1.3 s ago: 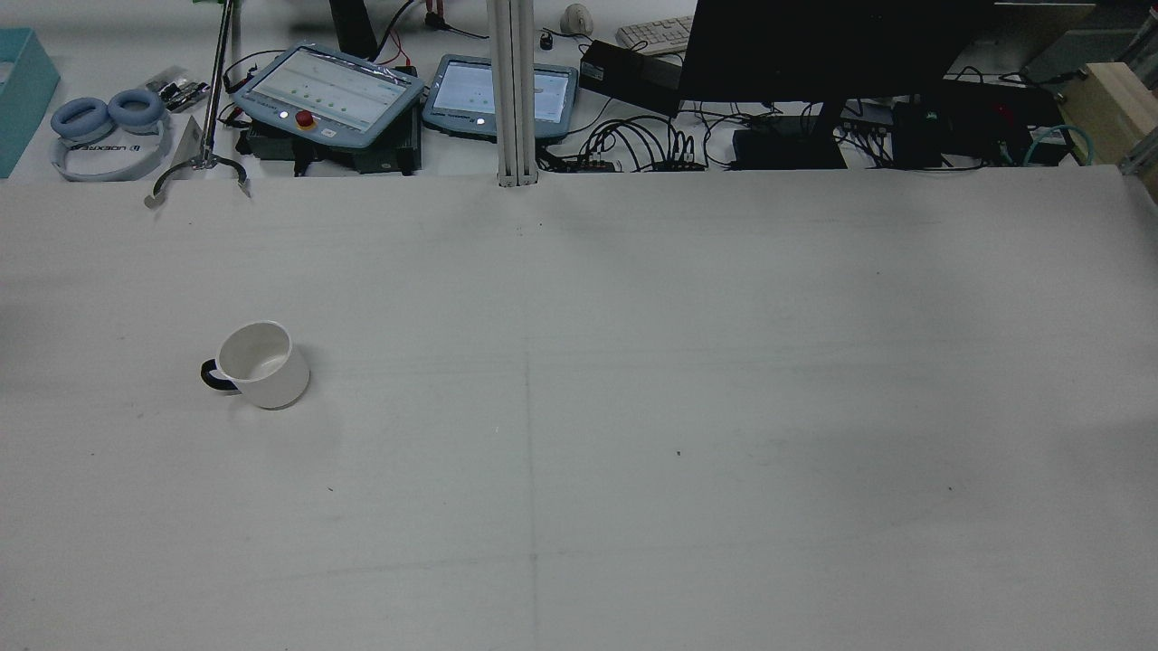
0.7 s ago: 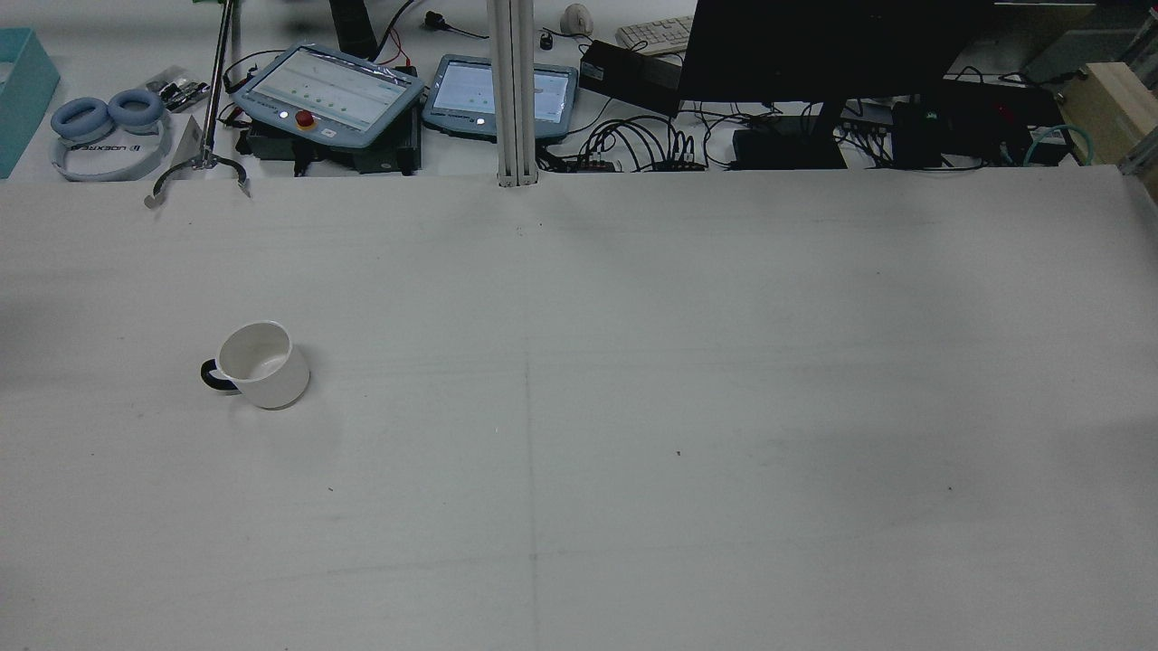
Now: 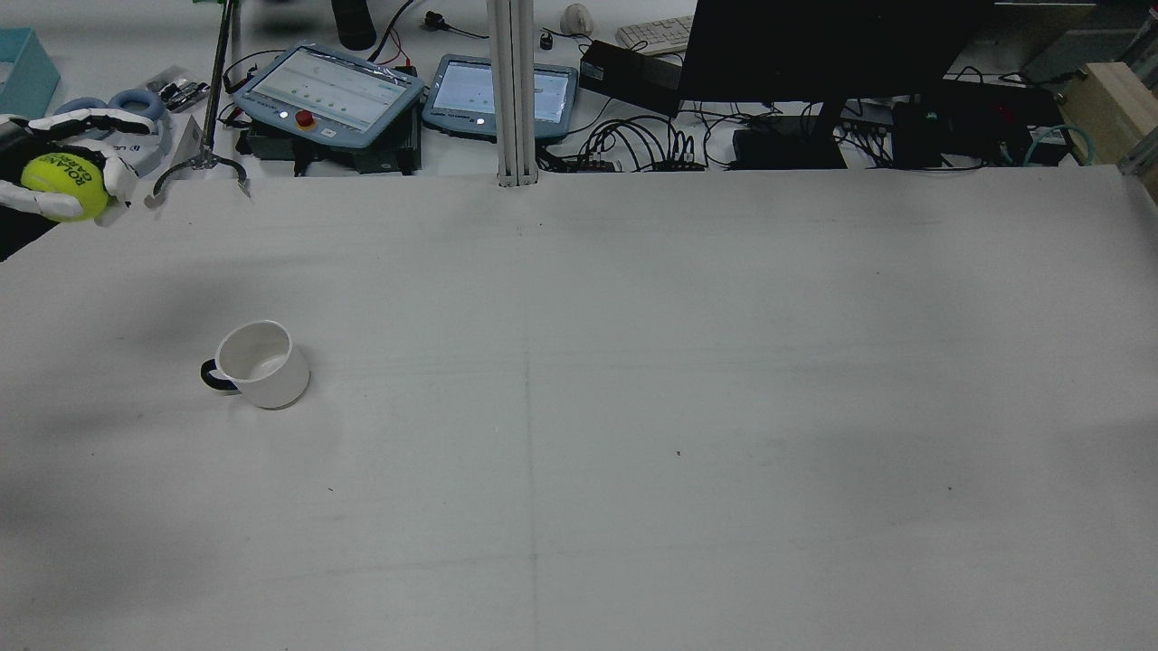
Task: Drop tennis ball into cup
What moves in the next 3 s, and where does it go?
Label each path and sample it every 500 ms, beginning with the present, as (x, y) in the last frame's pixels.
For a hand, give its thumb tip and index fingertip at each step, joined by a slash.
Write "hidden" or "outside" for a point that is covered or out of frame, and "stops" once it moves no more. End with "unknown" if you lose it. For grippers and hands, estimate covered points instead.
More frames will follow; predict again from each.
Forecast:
yellow tennis ball: (63, 186) (172, 253) (213, 284) (243, 317) (259, 341) (262, 353) (264, 362)
five-fingered robot hand: (80, 210)/(154, 128) (182, 282)/(251, 199) (225, 313)/(288, 232) (243, 319)/(301, 234) outside outside outside

